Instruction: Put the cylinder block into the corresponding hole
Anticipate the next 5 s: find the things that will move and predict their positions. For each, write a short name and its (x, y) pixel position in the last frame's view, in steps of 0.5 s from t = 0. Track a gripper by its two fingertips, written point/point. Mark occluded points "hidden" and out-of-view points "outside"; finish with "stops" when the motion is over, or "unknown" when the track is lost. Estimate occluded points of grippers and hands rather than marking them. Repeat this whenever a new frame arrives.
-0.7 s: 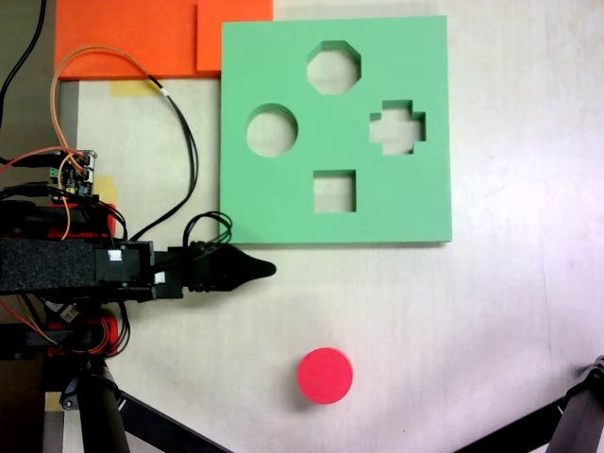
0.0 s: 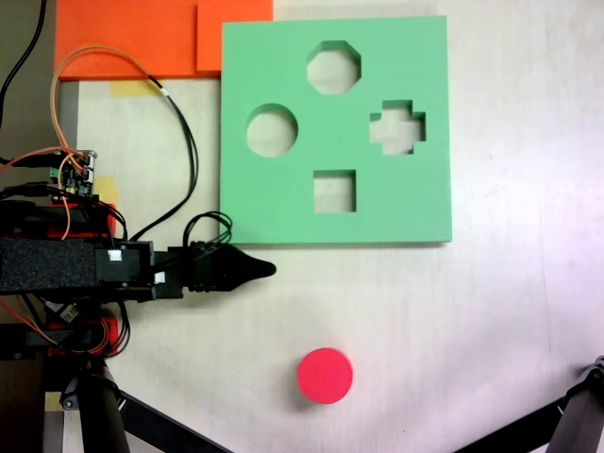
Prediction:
red cylinder block: (326, 376) (326, 376) (326, 376) (326, 376) (326, 376) (334, 372) (343, 363) (324, 263) (285, 167) (270, 120) (270, 113)
black robot gripper: (275, 269)/(275, 270) (277, 293)/(259, 335) (285, 302)/(233, 376) (320, 316)/(250, 395) (359, 337)/(287, 413) (368, 345)/(316, 411) (369, 342)/(338, 401) (340, 231)/(335, 300) (283, 137)/(310, 199) (260, 93)/(301, 146) (262, 85)/(304, 136)

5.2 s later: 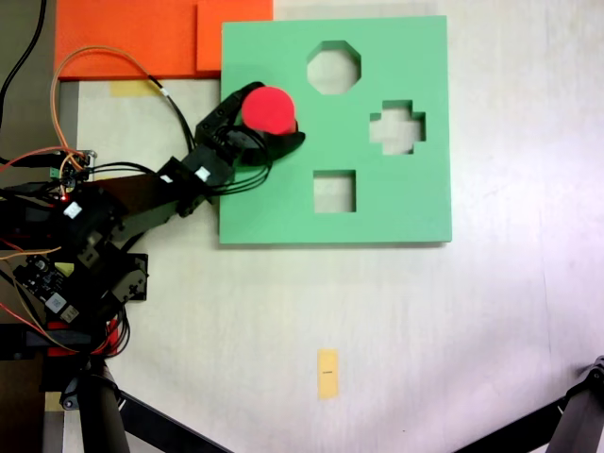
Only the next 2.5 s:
black robot gripper: (263, 85)/(304, 135) (262, 107)/(297, 166) (269, 196)/(286, 229) (276, 273)/(276, 274) (274, 265)/(274, 267) (274, 265)/(274, 267)

